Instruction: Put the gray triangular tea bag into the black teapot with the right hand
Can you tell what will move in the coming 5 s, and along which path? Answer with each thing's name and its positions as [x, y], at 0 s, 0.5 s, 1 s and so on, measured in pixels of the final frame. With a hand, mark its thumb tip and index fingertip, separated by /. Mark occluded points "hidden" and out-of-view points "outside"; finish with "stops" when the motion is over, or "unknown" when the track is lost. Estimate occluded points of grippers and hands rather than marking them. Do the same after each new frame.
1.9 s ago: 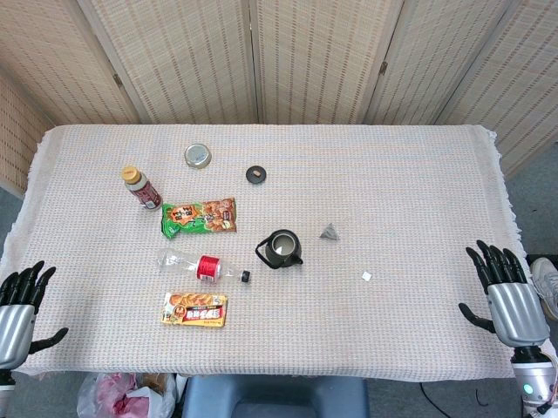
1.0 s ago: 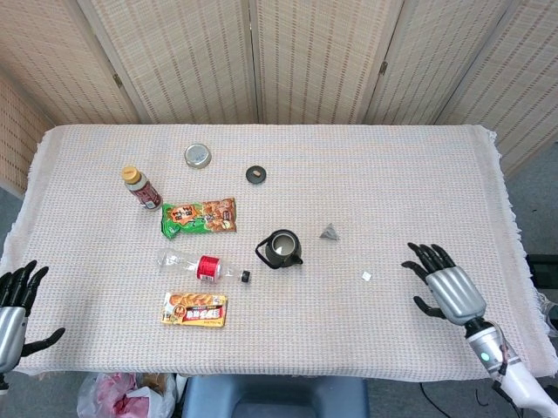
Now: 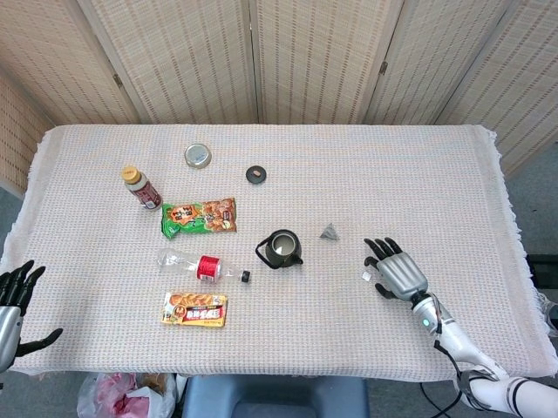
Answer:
gray triangular tea bag: [330, 233] [330, 233] [330, 233] [330, 233] [330, 235] [330, 236] [338, 244] [333, 238] [327, 243] [316, 244] [295, 235]
left robot hand: [62, 330]/[44, 267] [62, 330]/[44, 267] [60, 330]/[43, 267] [60, 329]/[43, 267] [60, 329]/[44, 266] [61, 329]/[44, 266] [64, 330]/[49, 267] [64, 330]/[49, 267] [59, 328]/[43, 265] [54, 326]/[37, 263] [52, 326]/[34, 264]
right robot hand: [377, 285]/[366, 265] [371, 284]/[361, 266] [368, 282]/[361, 268] [366, 282]/[362, 271] [366, 280]/[365, 274] [366, 275]/[368, 272] [364, 257]/[367, 255] [354, 234]/[359, 232] [335, 219]/[340, 217] [315, 214]/[320, 212] [295, 213]/[299, 212]

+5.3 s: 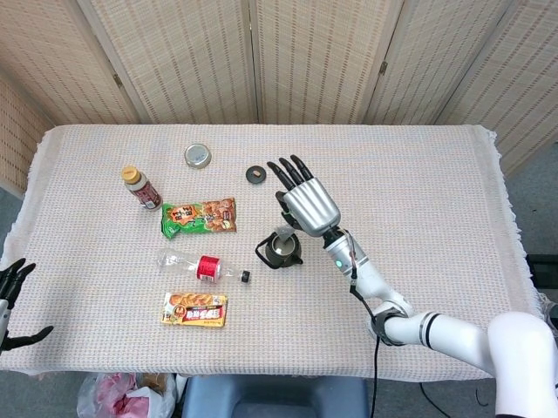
gray triangular tea bag: [284, 233] [283, 241] [282, 244] stops
right robot hand: [282, 213]/[287, 212] [278, 228]/[281, 225] [281, 235]/[284, 231] [299, 234]/[298, 226] [323, 233]/[316, 218] [335, 238]/[314, 204] [323, 246]/[302, 222] [310, 255]/[291, 237] [302, 262]/[282, 245] stops

